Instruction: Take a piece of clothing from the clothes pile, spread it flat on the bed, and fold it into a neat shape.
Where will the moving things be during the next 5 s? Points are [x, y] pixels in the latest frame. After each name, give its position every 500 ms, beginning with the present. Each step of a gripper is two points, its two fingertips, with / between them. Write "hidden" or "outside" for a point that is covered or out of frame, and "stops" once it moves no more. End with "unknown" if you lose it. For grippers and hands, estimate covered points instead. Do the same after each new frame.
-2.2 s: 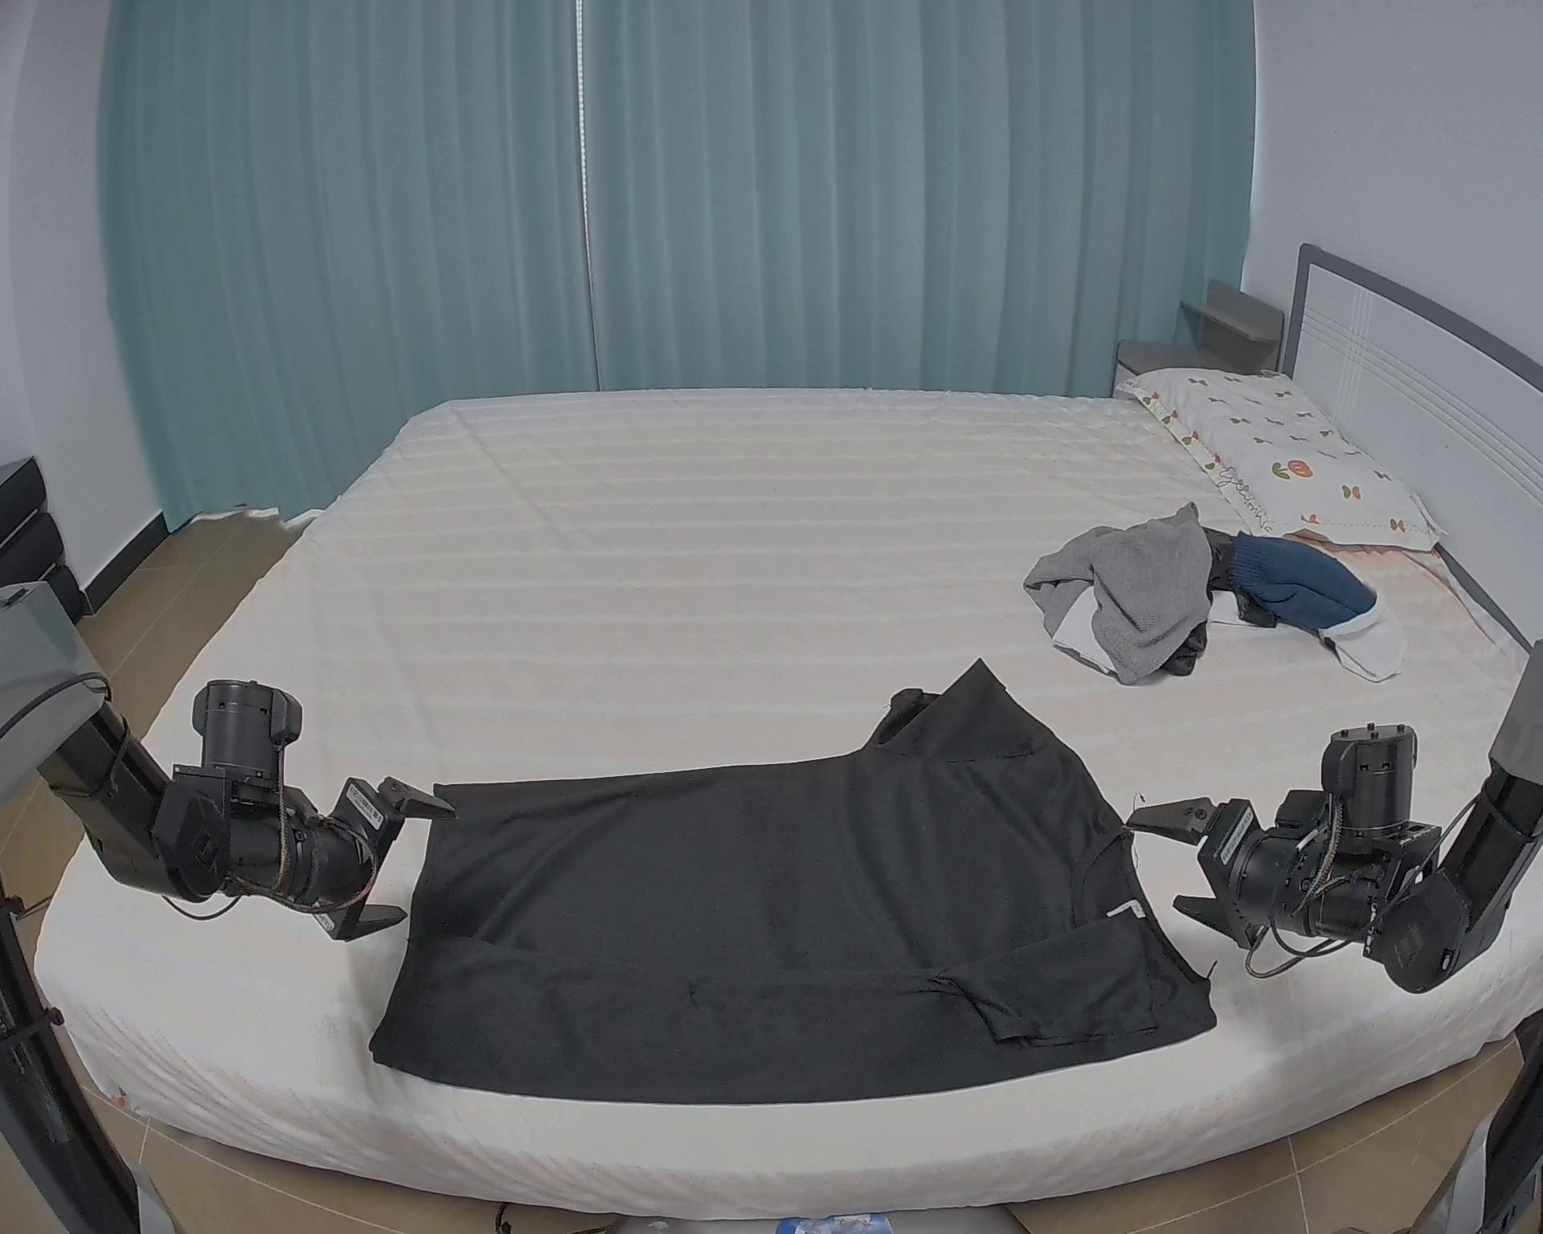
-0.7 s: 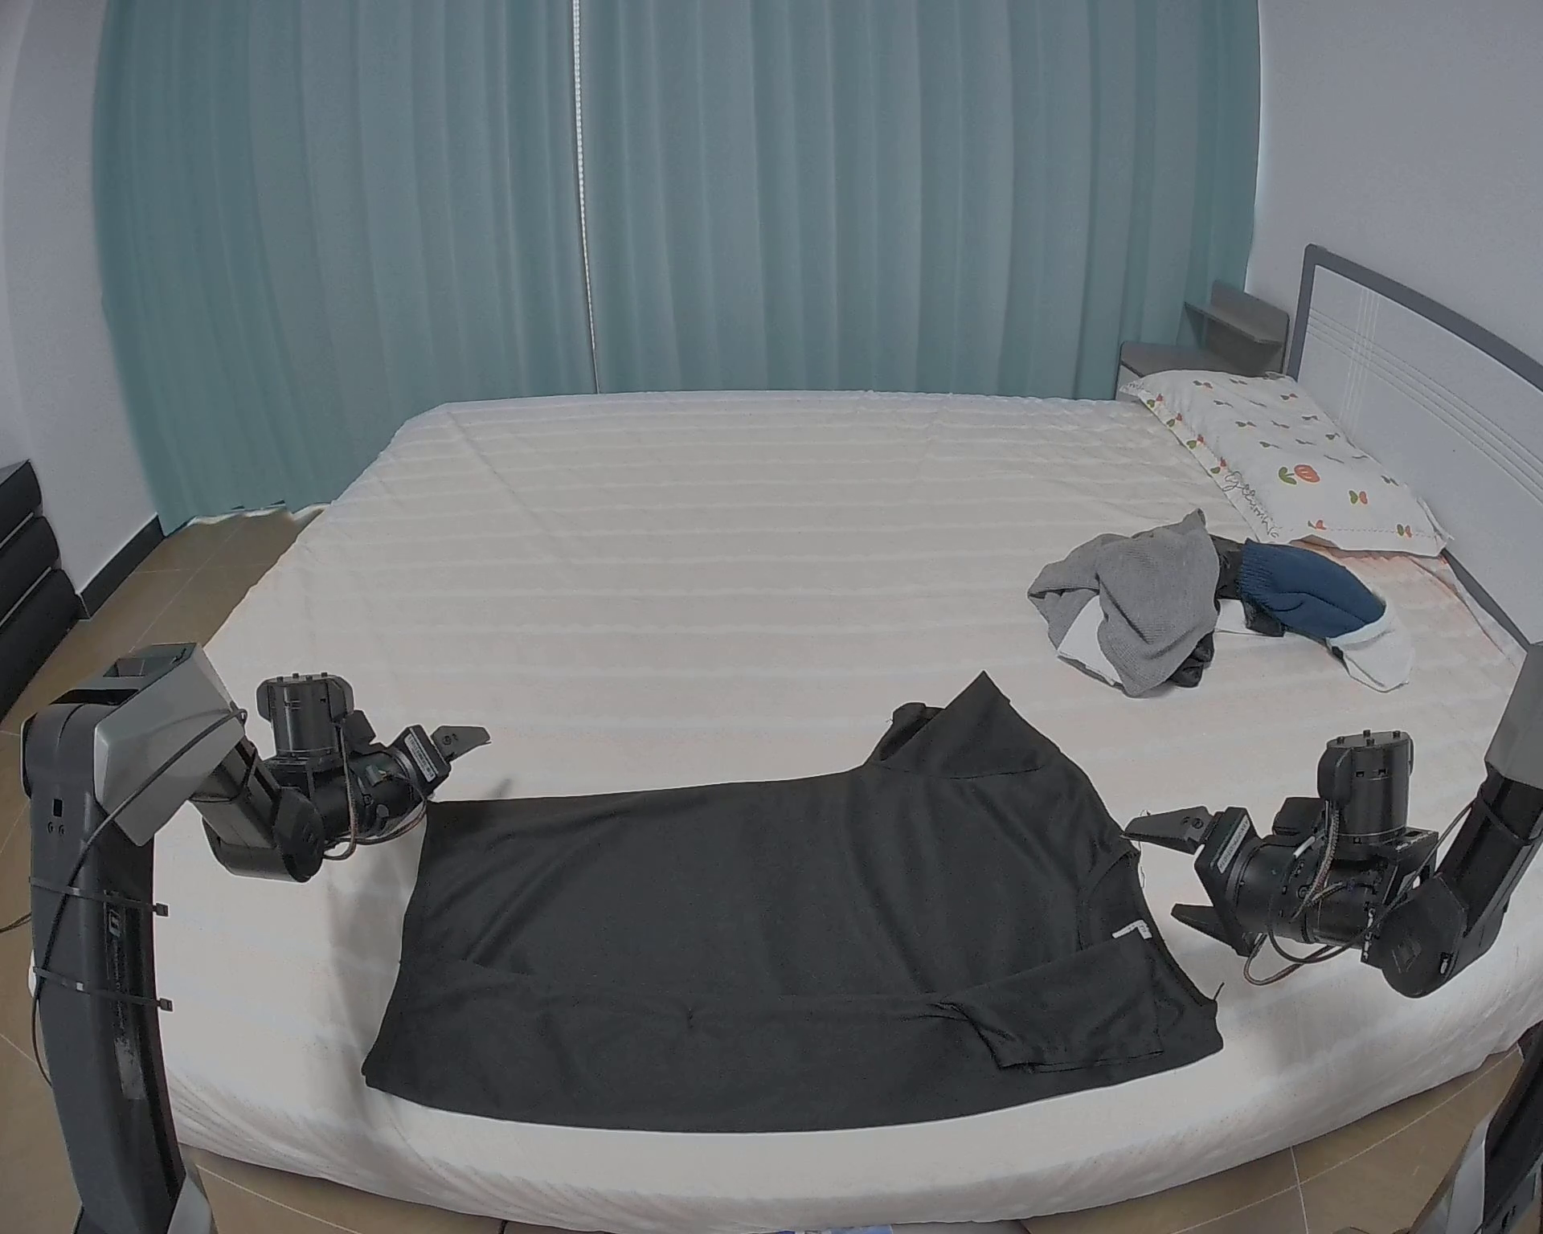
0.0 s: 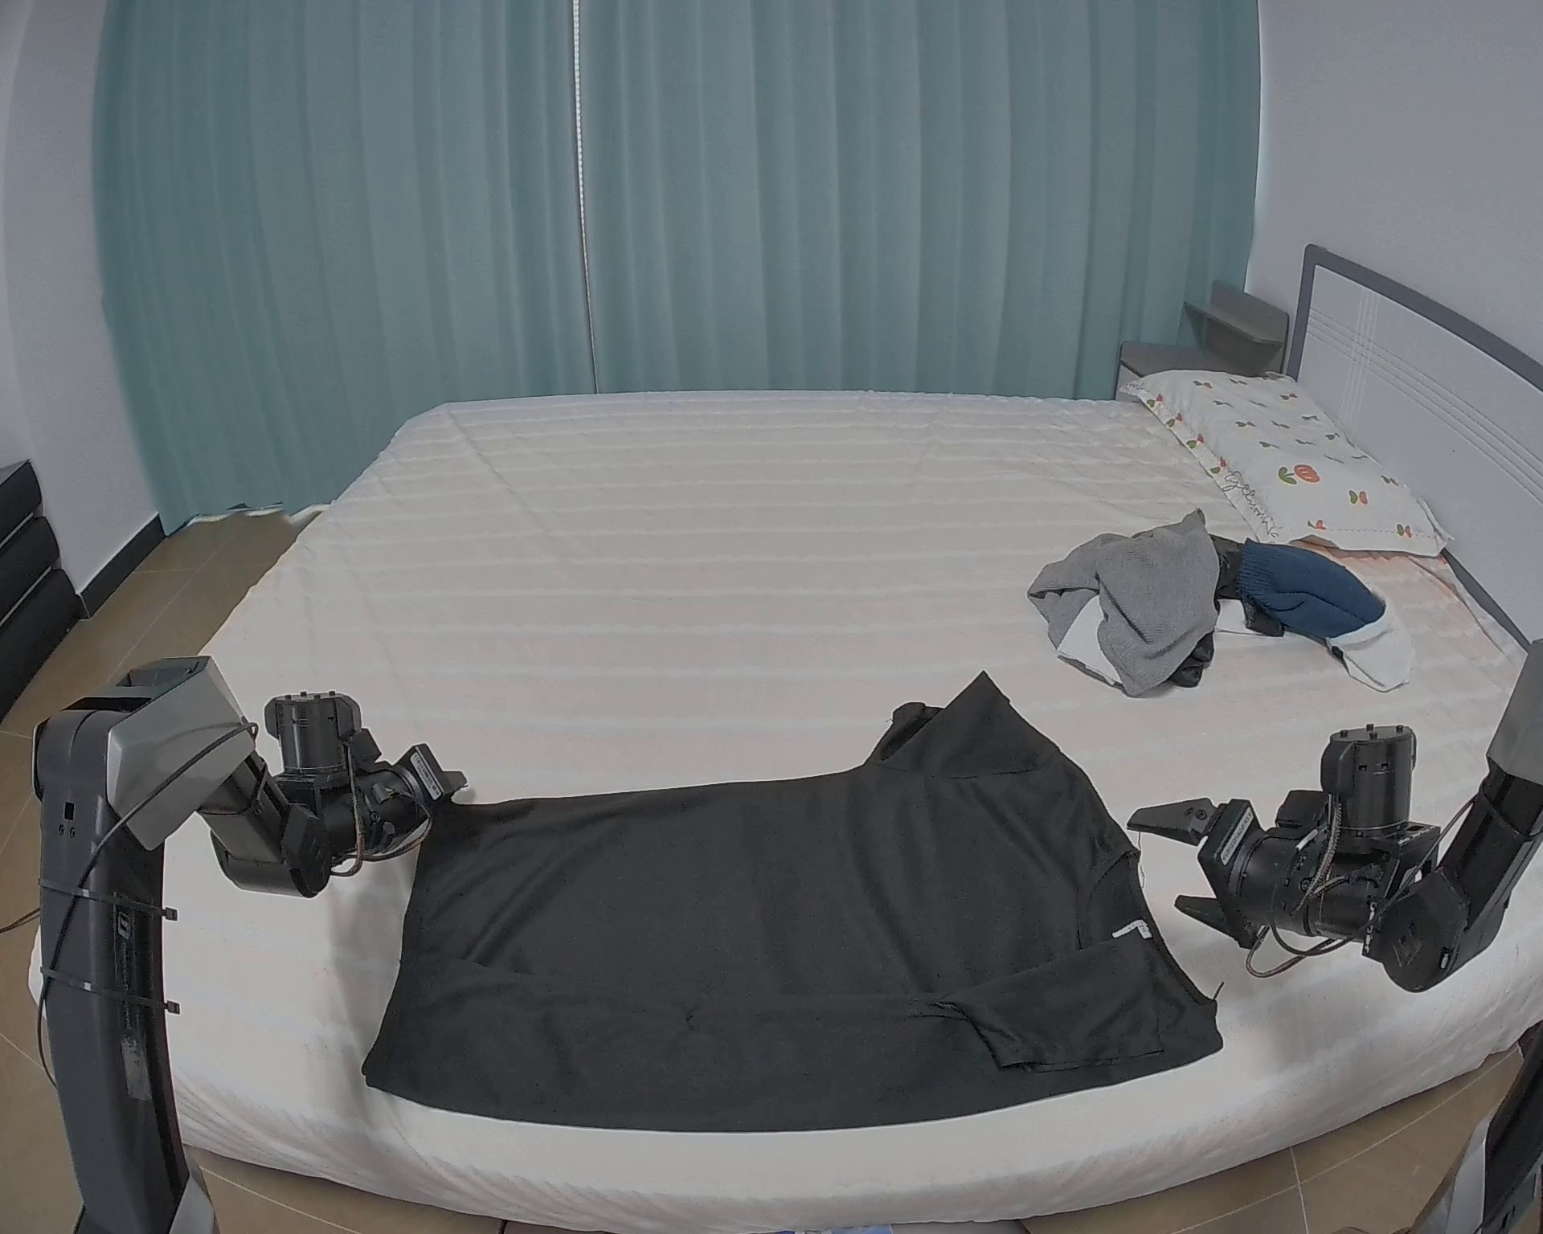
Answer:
robot's left gripper: [455, 784]/[459, 781] [445, 773]/[448, 770] [441, 768]/[444, 764] [442, 771]/[444, 767] [442, 770]/[444, 766] [442, 768]/[445, 765] [426, 750]/[429, 746] [411, 732]/[414, 728] [404, 731]/[407, 727] [401, 749]/[404, 745] [393, 772]/[397, 769]
robot's right gripper: [1139, 808]/[1183, 887] [1121, 738]/[1167, 815] [1051, 691]/[1110, 742] [1001, 693]/[1064, 736] [1019, 713]/[1048, 733] [1050, 715]/[1053, 717] [1064, 681]/[1067, 683] [1073, 668]/[1076, 670] [1077, 668]/[1080, 670] [1096, 680]/[1098, 682] [1107, 707]/[1110, 709]

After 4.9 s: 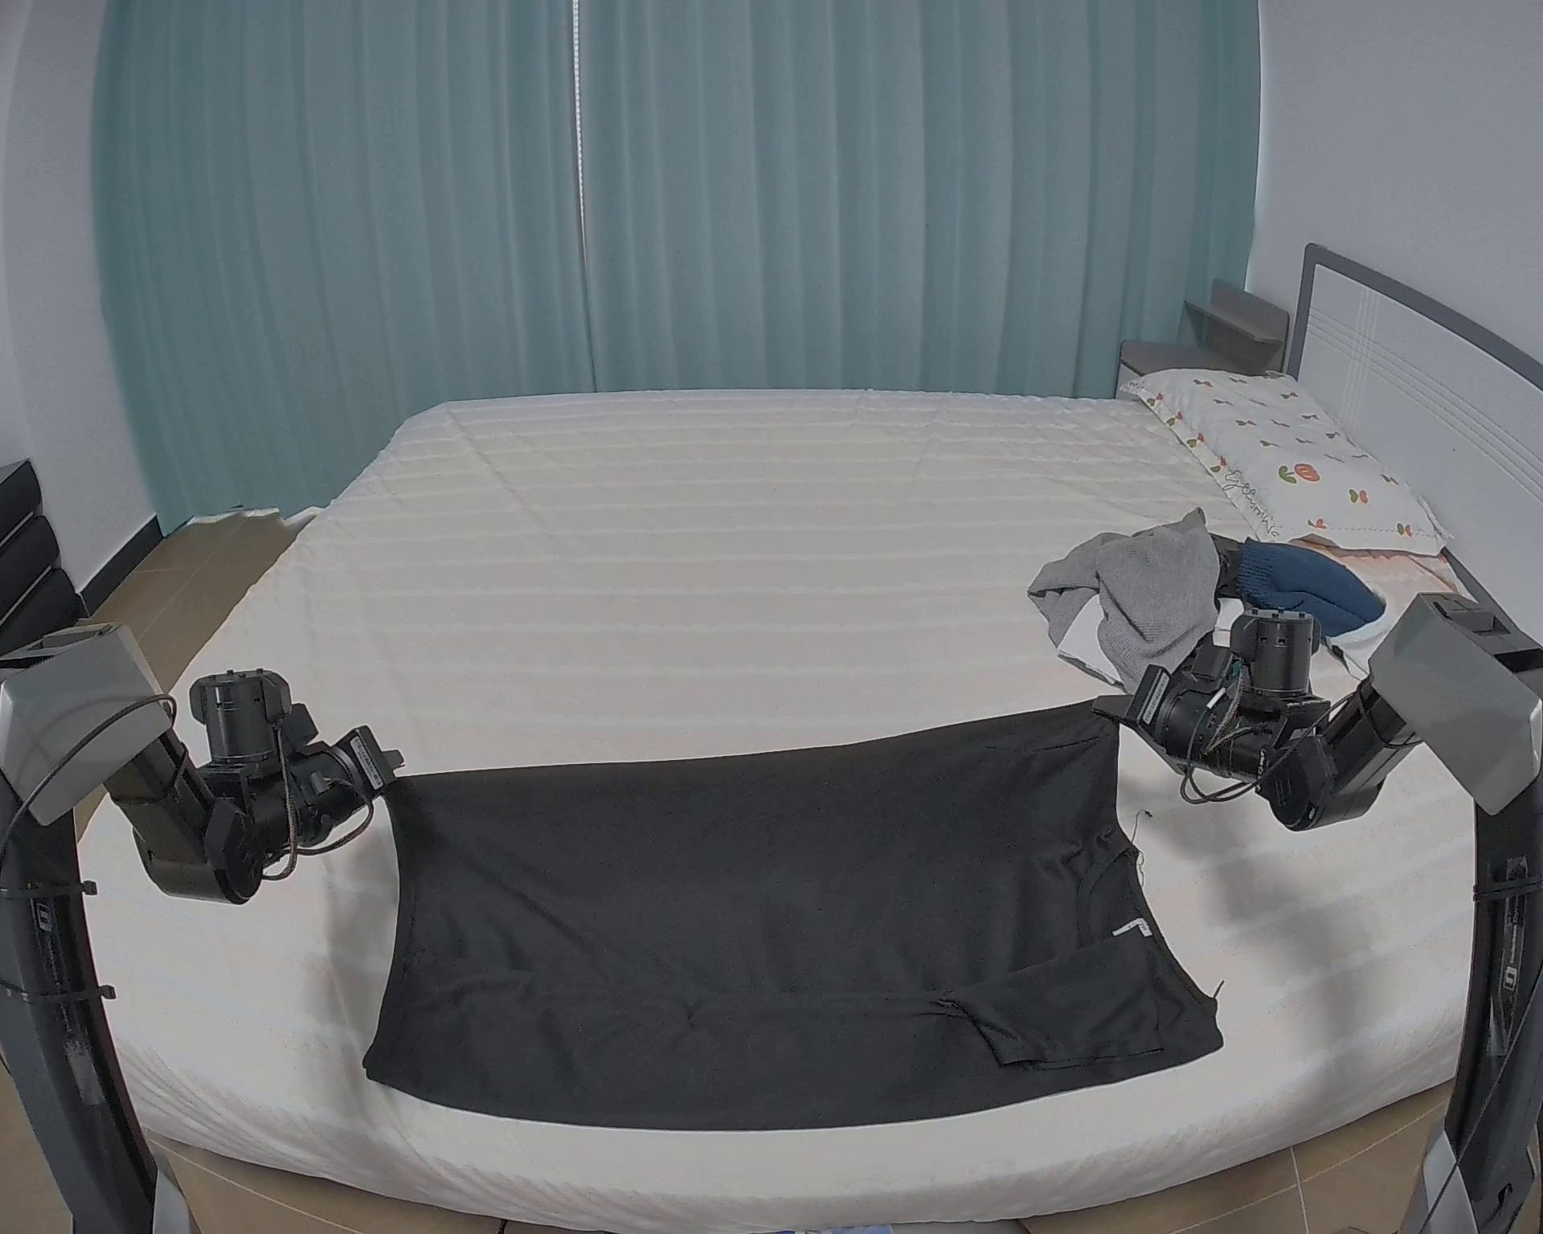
black T-shirt: [791, 928] [791, 952] [792, 973] [793, 984] stops
robot's left gripper: [394, 765]/[397, 762] [388, 808]/[392, 807] [386, 860]/[391, 861] [401, 926]/[406, 928] [402, 940]/[412, 945] [366, 920]/[451, 952] [348, 895]/[433, 900] [375, 895]/[444, 846] [398, 911]/[459, 854] [406, 883]/[409, 879] [403, 880]/[407, 877]
robot's right gripper: [1106, 697]/[1109, 700] [1116, 749]/[1118, 751] [1139, 813]/[1142, 815] [1137, 868]/[1140, 869] [1126, 887]/[1139, 890] [1106, 861]/[1165, 880] [1124, 842]/[1178, 884] [1114, 776]/[1154, 847] [1105, 785]/[1145, 856] [1102, 779]/[1144, 848] [1087, 779]/[1131, 845]

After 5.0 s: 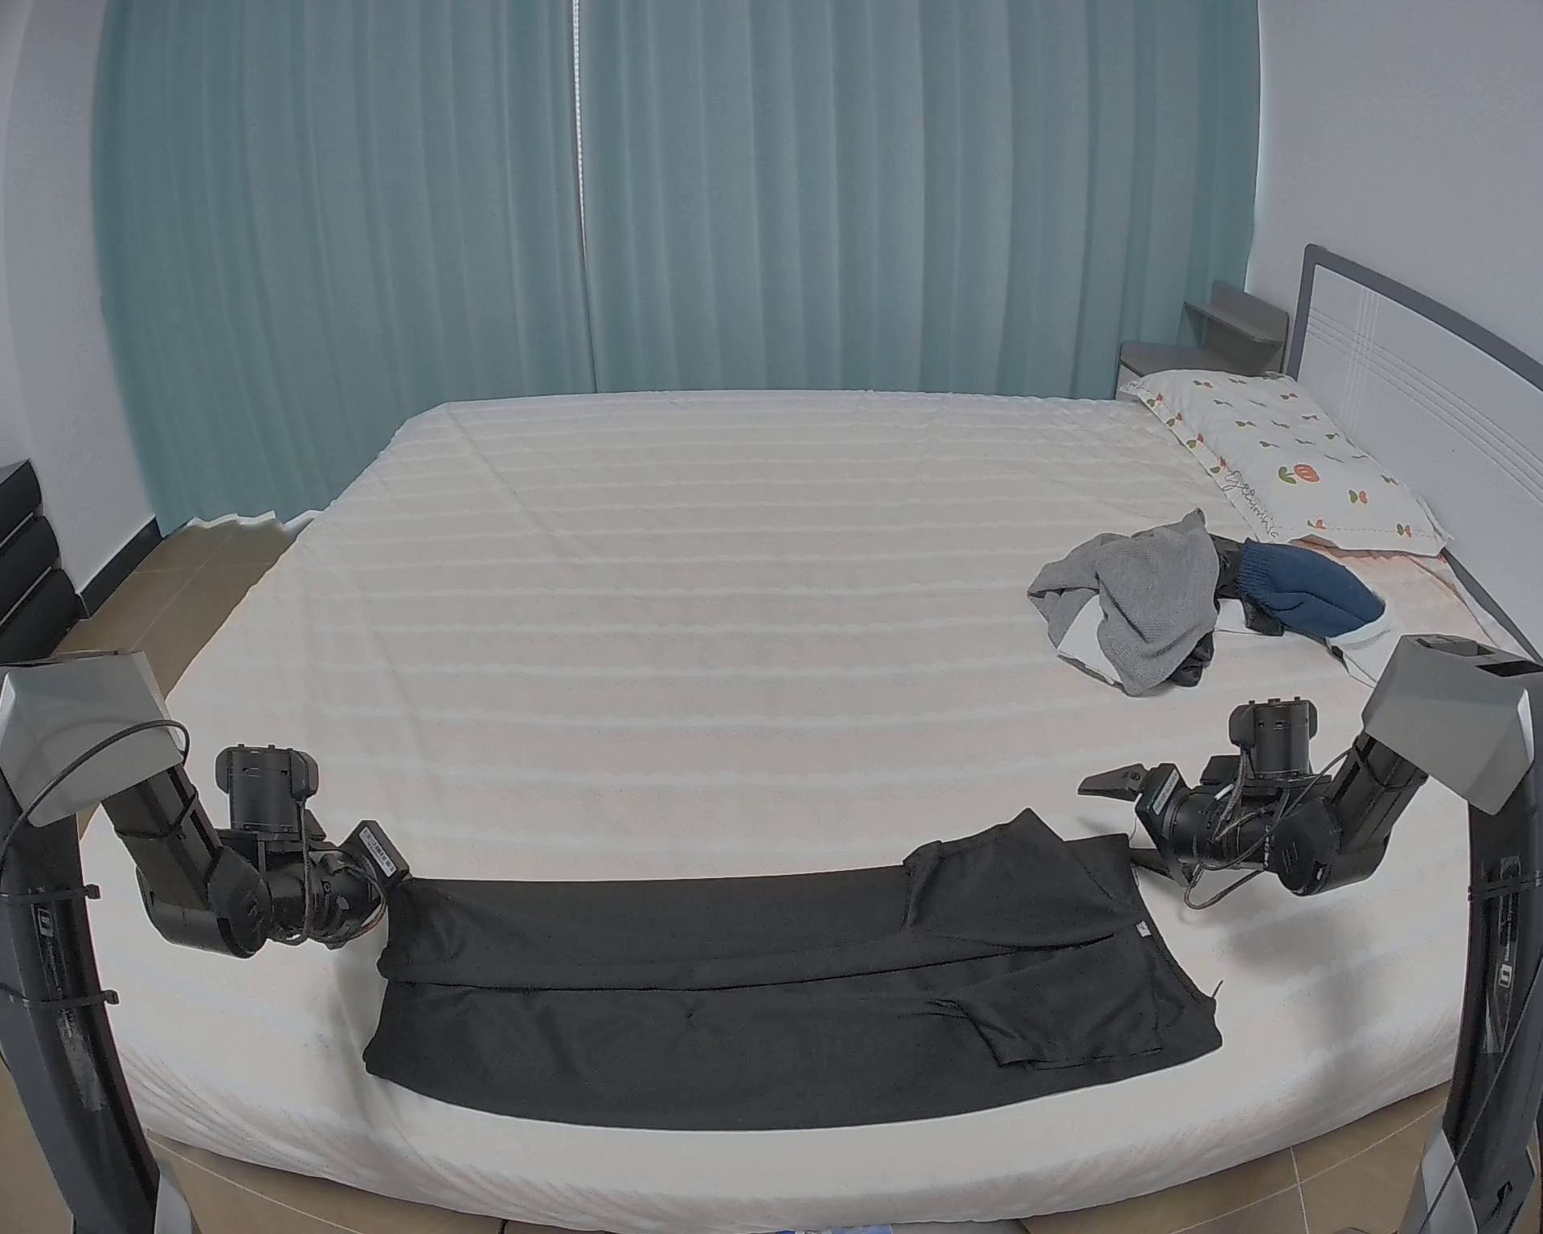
robot's left gripper: [403, 880]/[407, 877] [404, 881]/[407, 877] [404, 881]/[408, 877] [374, 908]/[432, 843] [370, 905]/[423, 836] [368, 904]/[420, 835] [368, 904]/[421, 835] [368, 904]/[421, 835] [368, 905]/[421, 836] [360, 918]/[416, 846] [373, 998]/[442, 928]
robot's right gripper: [1087, 779]/[1131, 845] [1109, 819]/[1112, 823] [1123, 812]/[1126, 816] [1114, 767]/[1156, 833] [1091, 763]/[1150, 814] [1040, 814]/[1106, 844] [1048, 853]/[1085, 868] [1095, 867]/[1098, 868] [1103, 885]/[1113, 887] [1095, 832]/[1152, 885] [1091, 807]/[1140, 886]

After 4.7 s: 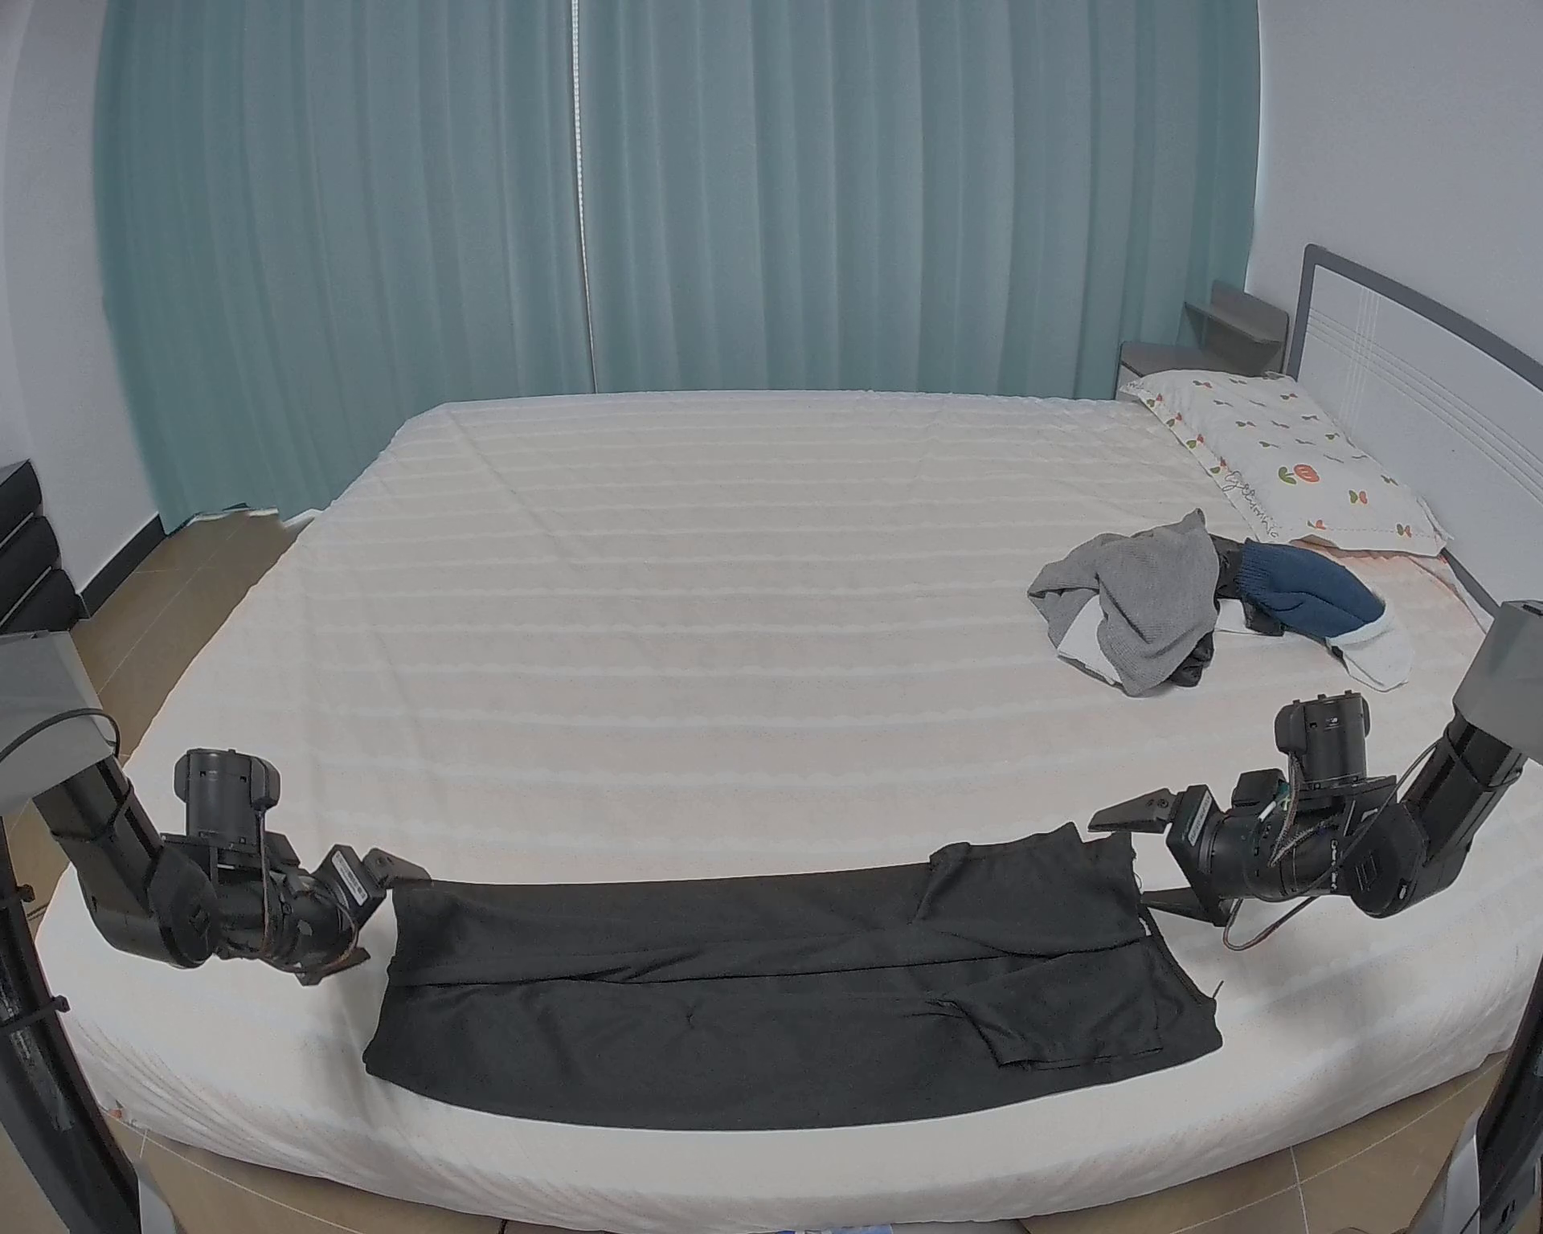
robot's left gripper: [369, 966]/[430, 894] [374, 995]/[444, 926] [383, 978]/[447, 902] [411, 963]/[424, 947] [399, 911]/[402, 906] [397, 894]/[400, 889] [398, 894]/[401, 889] [398, 892]/[401, 887] [394, 816]/[397, 811] [383, 812]/[386, 807] [388, 930]/[392, 927]
robot's right gripper: [1095, 808]/[1143, 885] [1085, 819]/[1136, 897] [1082, 830]/[1134, 907] [1084, 830]/[1139, 907] [1043, 836]/[1099, 922] [1020, 858]/[1081, 941] [1021, 850]/[1079, 934] [1049, 898]/[1052, 902] [1049, 798]/[1052, 803] [1063, 801]/[1066, 805] [1079, 887]/[1083, 890]

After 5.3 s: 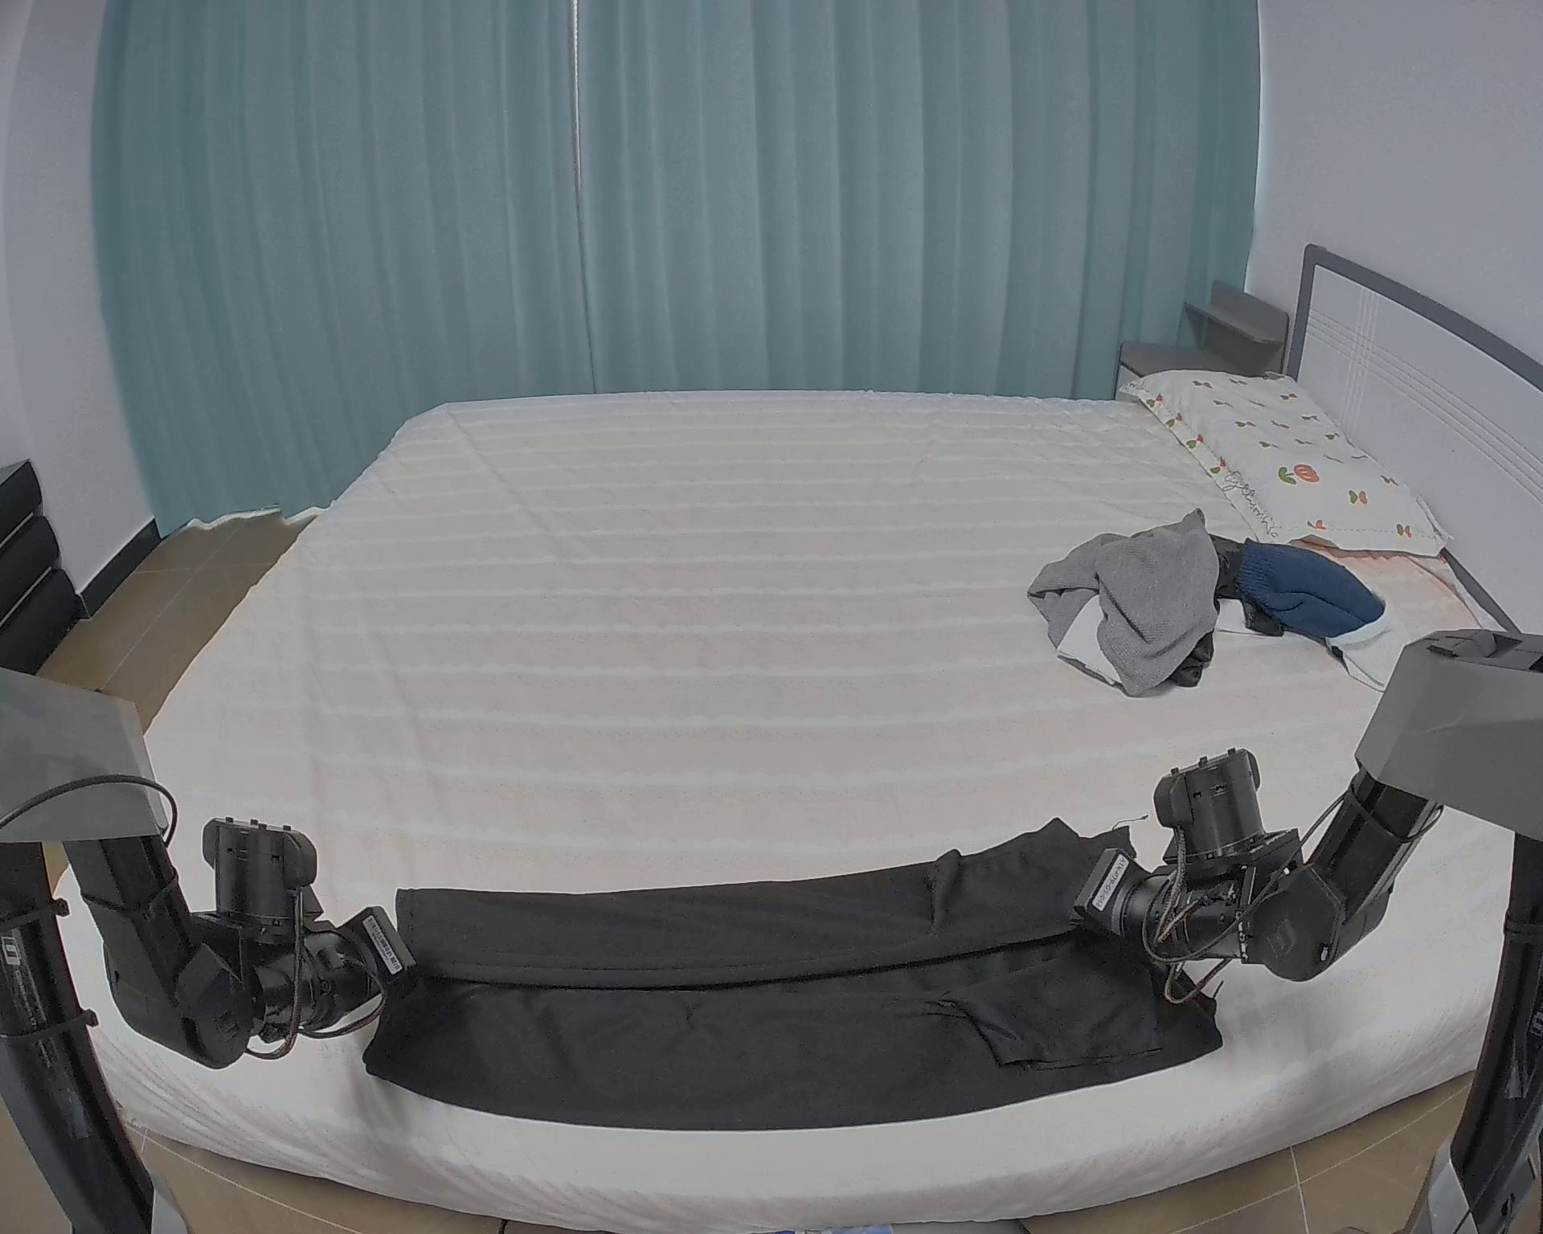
robot's left gripper: [401, 961]/[406, 958] [367, 984]/[445, 933] [370, 959]/[426, 886] [364, 952]/[416, 877] [376, 918]/[425, 841] [408, 896]/[439, 855] [394, 869]/[396, 865] stops
robot's right gripper: [1081, 903]/[1085, 907] [1053, 853]/[1124, 915] [1111, 825]/[1164, 892] [1095, 853]/[1150, 912] [1125, 902]/[1128, 905] [1103, 869]/[1158, 924] [1136, 829]/[1186, 889] [1126, 799]/[1170, 865] [1111, 803]/[1149, 857] [1136, 825]/[1138, 828] [1147, 818]/[1149, 821]

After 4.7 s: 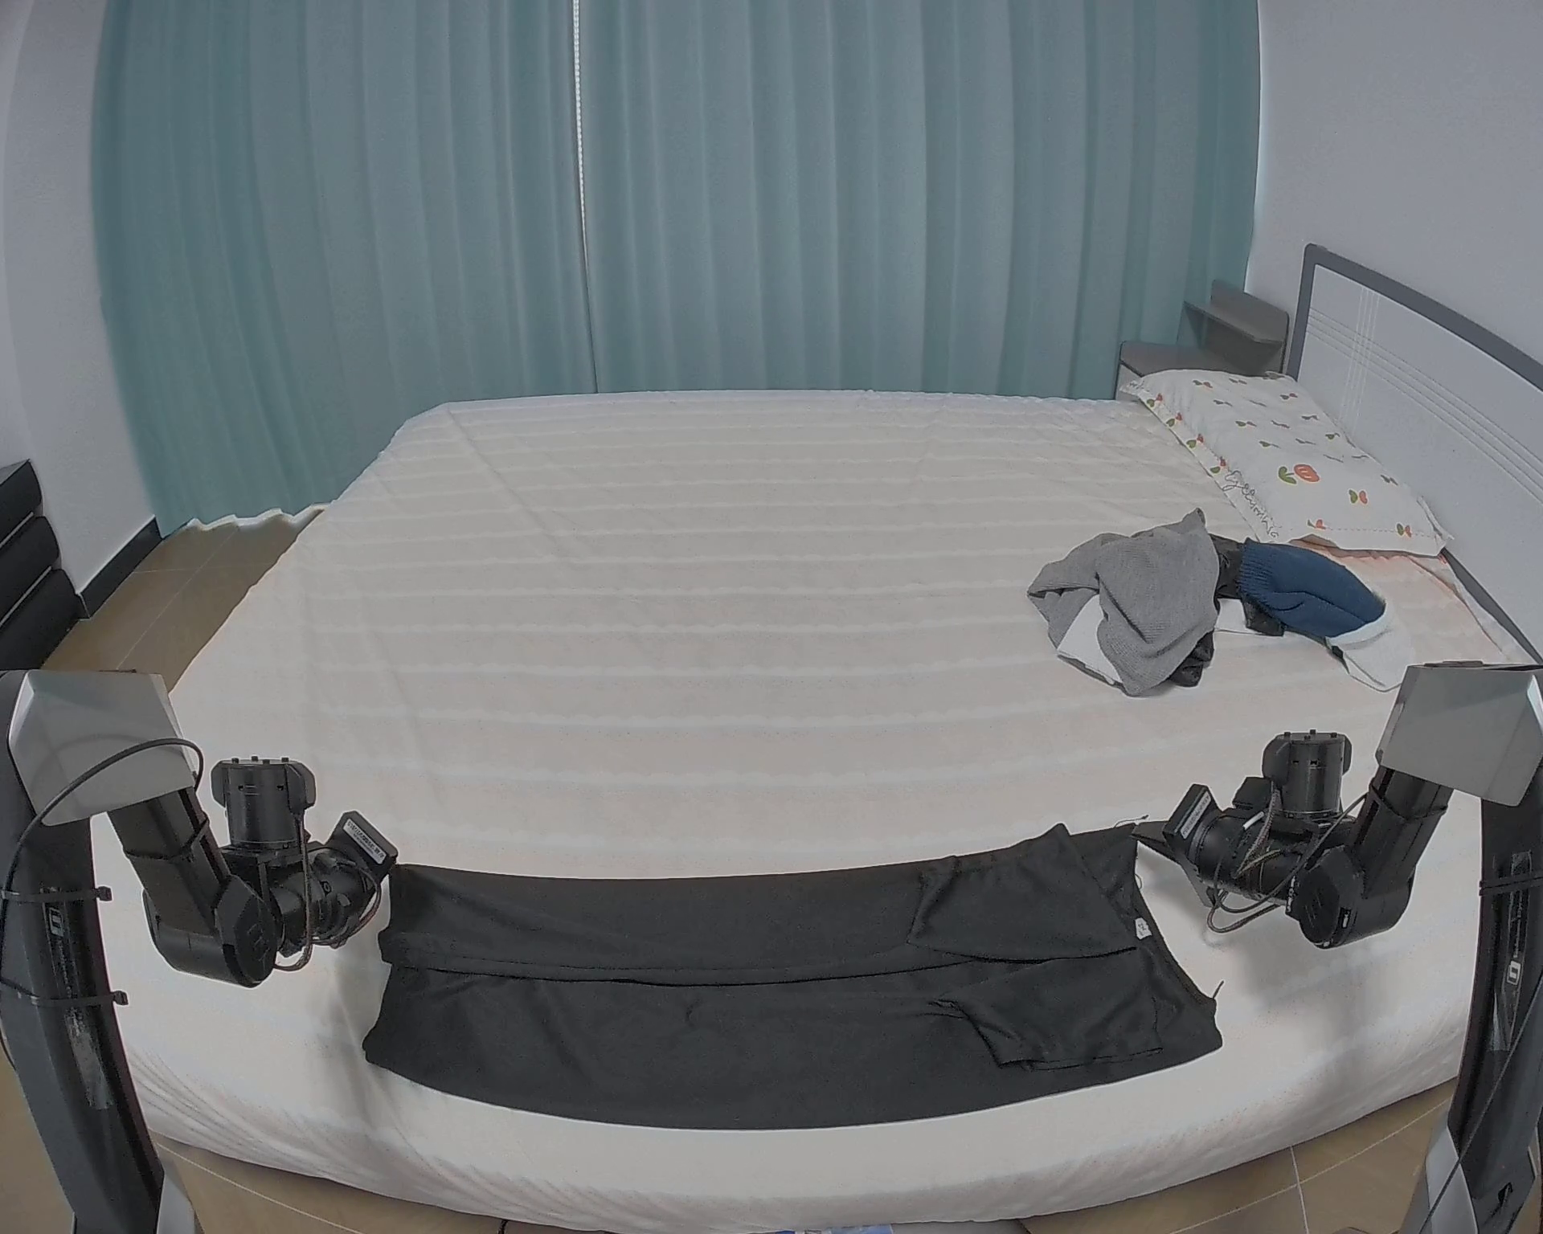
robot's left gripper: [388, 865]/[391, 861] [389, 867]/[392, 862] [366, 914]/[413, 838] [361, 998]/[430, 946] [397, 1030]/[442, 1007] [393, 1052]/[399, 1051] [347, 1041]/[427, 1008] [352, 952]/[425, 913] [385, 964]/[463, 941] [395, 976]/[466, 959] [422, 962]/[429, 960]
robot's right gripper: [1142, 819]/[1145, 823] [1150, 817]/[1152, 821] [1140, 780]/[1172, 851] [1156, 790]/[1185, 865] [1154, 795]/[1183, 870] [1154, 795]/[1183, 870] [1154, 796]/[1183, 870] [1152, 797]/[1182, 870] stops

